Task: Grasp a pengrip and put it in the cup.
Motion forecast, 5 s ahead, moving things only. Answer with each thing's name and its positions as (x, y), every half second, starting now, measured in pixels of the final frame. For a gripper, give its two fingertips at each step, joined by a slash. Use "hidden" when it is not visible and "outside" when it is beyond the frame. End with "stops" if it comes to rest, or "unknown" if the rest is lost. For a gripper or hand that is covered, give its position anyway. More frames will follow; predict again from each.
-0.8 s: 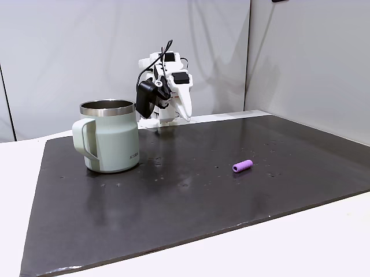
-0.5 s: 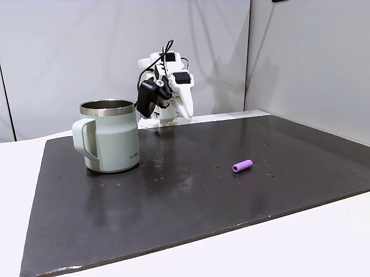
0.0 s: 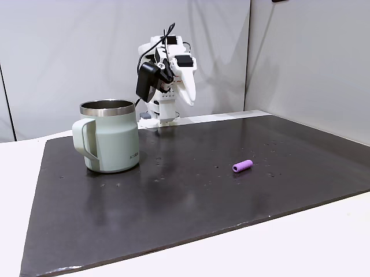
purple pen grip: (243, 166) (243, 166) (243, 166) (243, 166) (243, 166) (242, 166) (241, 155) (232, 129) (186, 102) (140, 76) (116, 83)
white robot gripper: (190, 105)/(193, 105) (187, 95)/(190, 96) (199, 117)/(204, 118) (211, 138)/(218, 139) (223, 156)/(237, 158) (232, 164)/(250, 167) (234, 156)/(243, 158) (225, 129)/(232, 131) (180, 101)/(184, 103) (135, 73)/(137, 75) (111, 79)/(112, 82)

